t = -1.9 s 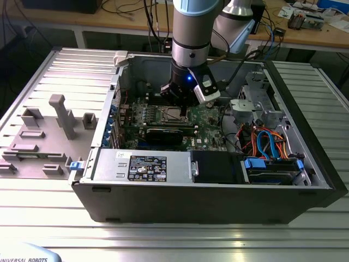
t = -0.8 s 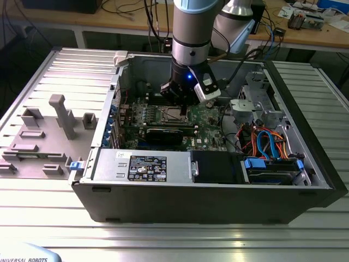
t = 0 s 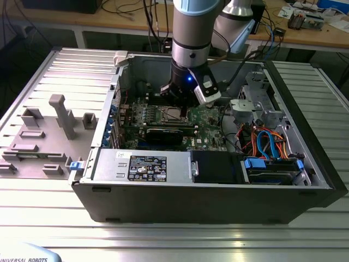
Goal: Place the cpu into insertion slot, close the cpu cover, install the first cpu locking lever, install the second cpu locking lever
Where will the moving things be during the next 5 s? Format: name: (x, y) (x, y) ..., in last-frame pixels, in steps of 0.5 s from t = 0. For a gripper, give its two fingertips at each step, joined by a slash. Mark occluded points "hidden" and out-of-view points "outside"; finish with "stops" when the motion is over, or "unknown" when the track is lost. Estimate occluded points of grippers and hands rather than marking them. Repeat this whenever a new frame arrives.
gripper: (184, 115)/(184, 115) (179, 116)/(179, 116) (177, 117)/(177, 117) (177, 117)/(177, 117) (177, 117)/(177, 117) (176, 118)/(175, 118) (173, 117)/(173, 117) (170, 118)/(170, 118) (168, 119)/(168, 119) (166, 121)/(166, 121) (165, 122)/(164, 122)

